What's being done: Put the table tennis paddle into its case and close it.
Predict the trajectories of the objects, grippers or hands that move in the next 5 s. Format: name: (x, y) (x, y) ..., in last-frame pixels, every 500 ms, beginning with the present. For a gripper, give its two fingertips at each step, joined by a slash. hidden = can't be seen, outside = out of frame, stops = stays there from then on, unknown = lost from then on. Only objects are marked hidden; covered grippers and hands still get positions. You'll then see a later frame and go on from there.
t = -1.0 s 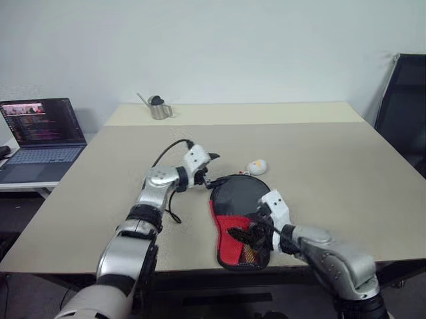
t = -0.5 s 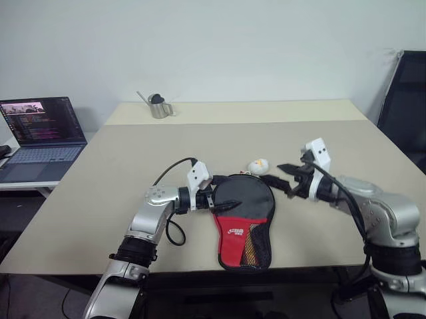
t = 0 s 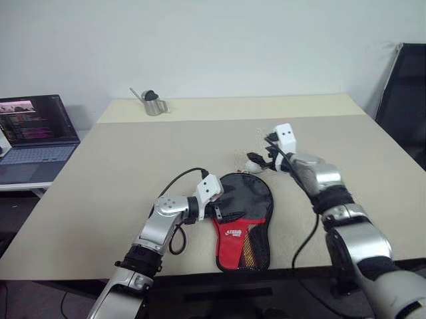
red and black paddle case: (243, 220) (242, 220) (240, 220) (242, 220) (246, 221) (252, 223) (258, 224) (260, 226) (261, 226) (260, 226) (255, 225)
white plush zipper charm: (255, 165) (253, 166) (250, 166) (271, 166) (290, 188) (301, 221) (312, 253) (304, 292) (291, 310) (279, 310) (266, 308)
left gripper: (246, 213)/(235, 188) (247, 213)/(237, 189) (249, 213)/(238, 189) (251, 213)/(239, 190) (255, 214)/(244, 191) (261, 216)/(249, 192) (266, 218)/(255, 194) (269, 219)/(258, 195) (270, 219)/(259, 195) (272, 219)/(260, 195) (265, 221)/(253, 196)
right gripper: (247, 154)/(264, 138) (243, 160)/(254, 146) (244, 165)/(249, 155) (265, 167)/(269, 158) (284, 189)/(288, 180) (296, 222)/(302, 212) (308, 255)/(315, 244) (302, 296)/(310, 283) (289, 318)/(298, 303) (281, 297)/(290, 275) (278, 240)/(287, 214)

